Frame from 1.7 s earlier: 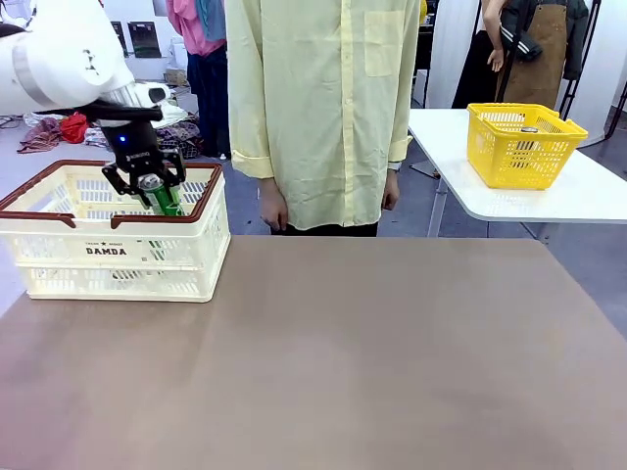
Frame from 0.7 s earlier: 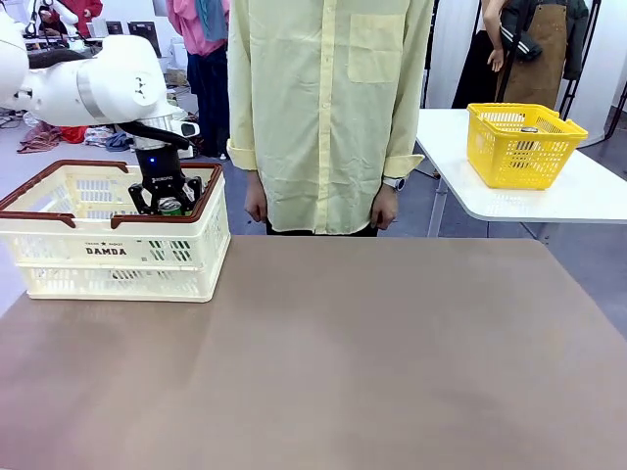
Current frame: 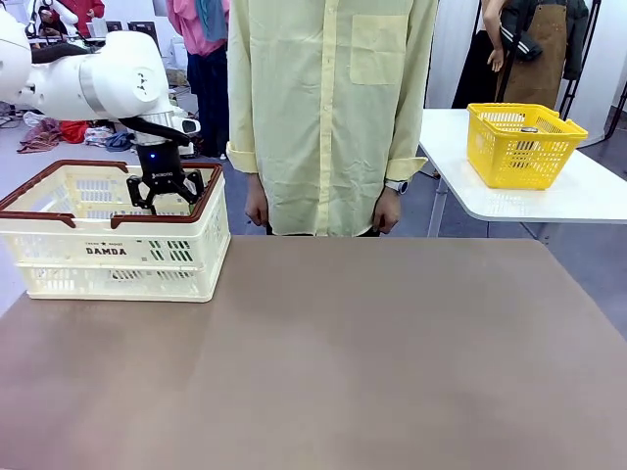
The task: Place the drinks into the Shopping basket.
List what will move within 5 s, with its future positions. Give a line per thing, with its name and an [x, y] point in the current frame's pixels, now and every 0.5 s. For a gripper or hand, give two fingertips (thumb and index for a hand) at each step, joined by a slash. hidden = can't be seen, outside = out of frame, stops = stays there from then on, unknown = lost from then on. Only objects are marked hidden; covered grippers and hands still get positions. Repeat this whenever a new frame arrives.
blue Pocari Sweat can: [524, 148] [524, 148] [524, 148] [524, 148] [524, 148] [524, 148] [524, 148] [524, 148] [518, 158] [485, 210] [478, 310]
hand on the left: [265, 225]/[260, 225] [265, 223]/[259, 223] [265, 222]/[259, 222] [264, 222]/[258, 222] [263, 223]/[257, 223] [262, 224]/[257, 224] [278, 229]/[273, 230] [308, 233]/[303, 234] [295, 226]/[290, 228] [274, 217]/[269, 219] [261, 201]/[257, 203]
hand on the right: [376, 230]/[383, 233] [375, 228]/[382, 232] [374, 227]/[380, 230] [372, 227]/[379, 230] [371, 227]/[378, 231] [369, 228]/[377, 231] [404, 195]/[413, 196] [508, 100]/[526, 96] [512, 144]/[530, 144] [473, 198]/[501, 206] [458, 284]/[501, 306]
robot's left gripper: [193, 223]/[159, 226] [193, 211]/[152, 214] [175, 145]/[130, 150] [109, 119]/[94, 148] [14, 199]/[36, 236] [17, 191]/[37, 227] stops

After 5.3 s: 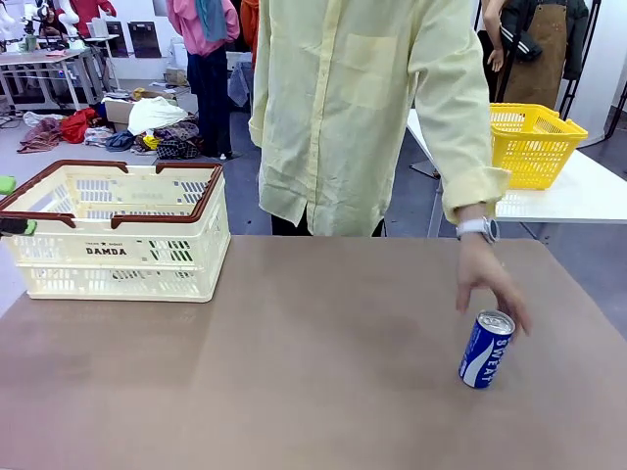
blue Pocari Sweat can: [487, 350] [487, 350] [487, 350] [487, 350] [487, 350] [487, 350] [487, 350] [487, 350] [487, 350] [486, 350] [486, 337]
hand on the left: outside [275, 216]/[270, 218] [273, 216]/[267, 218] [270, 215]/[264, 217] [268, 218]/[263, 219] [264, 218]/[258, 219] [264, 213]/[258, 214] [265, 212]/[259, 213] [263, 215]/[257, 216] stops
hand on the right: [461, 311]/[514, 338] [398, 223]/[405, 226] [392, 219]/[399, 222] [386, 215]/[393, 219] [371, 221]/[378, 224] [372, 224]/[379, 227] [363, 218]/[370, 222] stops
robot's right gripper: outside outside outside [578, 311]/[515, 282] [556, 310]/[490, 310] [546, 313]/[482, 308] [536, 324]/[477, 318] [520, 345]/[464, 338] [513, 351]/[458, 345] [502, 355]/[467, 351] [502, 351]/[468, 347]

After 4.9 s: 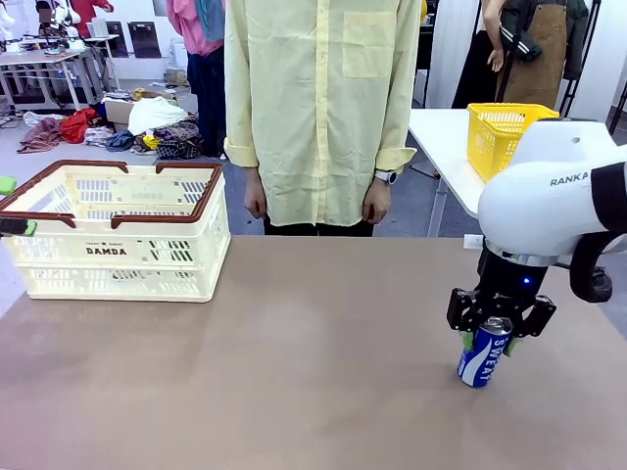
blue Pocari Sweat can: [485, 350] [490, 287] [344, 261] [252, 305] [250, 331] [256, 334] [260, 339] stops
robot's right gripper: [502, 354]/[467, 350] [508, 288]/[471, 286] [356, 251]/[323, 249] [260, 310]/[229, 315] [263, 322]/[234, 333] [272, 327]/[244, 339] [280, 321]/[241, 340] [277, 287]/[231, 303] [319, 182]/[265, 157] [539, 189]/[511, 121] outside

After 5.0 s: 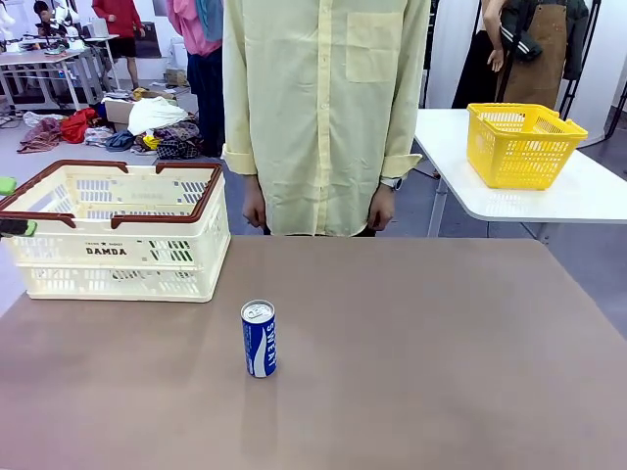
robot's left gripper: [15, 192]/[36, 228] [15, 192]/[36, 228] [47, 185]/[57, 224] [233, 120]/[194, 155] [269, 177]/[218, 180] [287, 233]/[239, 217] [284, 229]/[236, 213] [293, 244]/[242, 226] [278, 295]/[222, 284] [277, 321]/[224, 323] [287, 339]/[236, 339]

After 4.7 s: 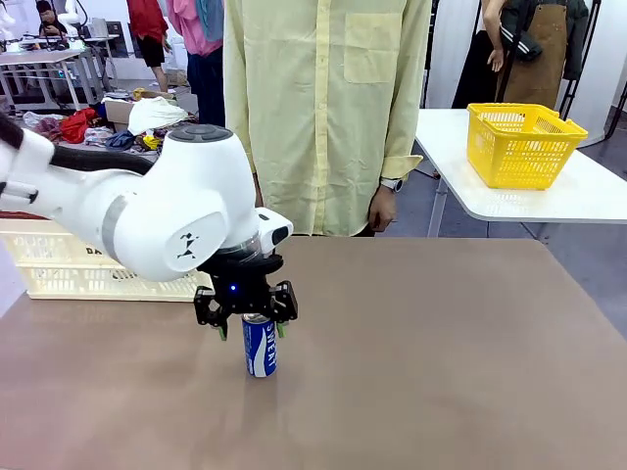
blue Pocari Sweat can: [260, 339] [260, 339] [260, 339] [259, 339] [259, 339] [257, 332] [236, 252] [233, 240] [196, 196] [132, 136] [126, 163]
robot's left gripper: [280, 332]/[228, 333] [287, 336]/[237, 335] [287, 335]/[237, 334] [281, 337]/[243, 335] [279, 337]/[247, 335] [277, 334]/[245, 332] [256, 246]/[220, 240] [256, 238]/[219, 233] [230, 209]/[193, 203] [144, 113]/[111, 118] [140, 157]/[110, 163]

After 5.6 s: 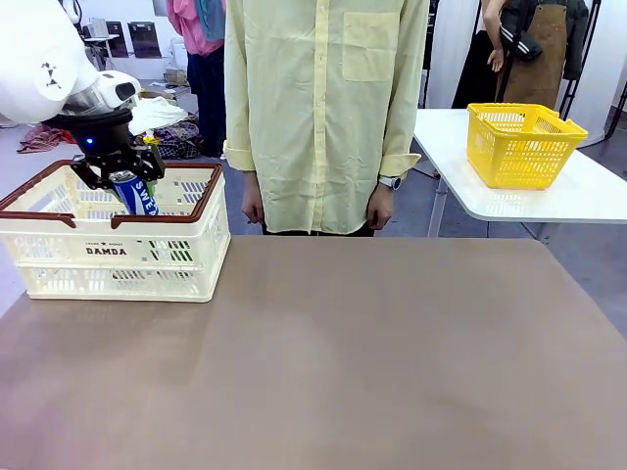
blue Pocari Sweat can: [137, 201] [145, 211] [148, 225] [153, 234] [162, 257] [166, 266] stops
robot's left gripper: [153, 196]/[126, 200] [162, 208]/[135, 211] [164, 228]/[137, 231] [170, 236]/[143, 238] [169, 240]/[142, 241] [174, 236]/[131, 237] [169, 199]/[124, 203] [134, 101]/[102, 141] [45, 175]/[52, 230] [37, 188]/[46, 243] [36, 186]/[45, 241]

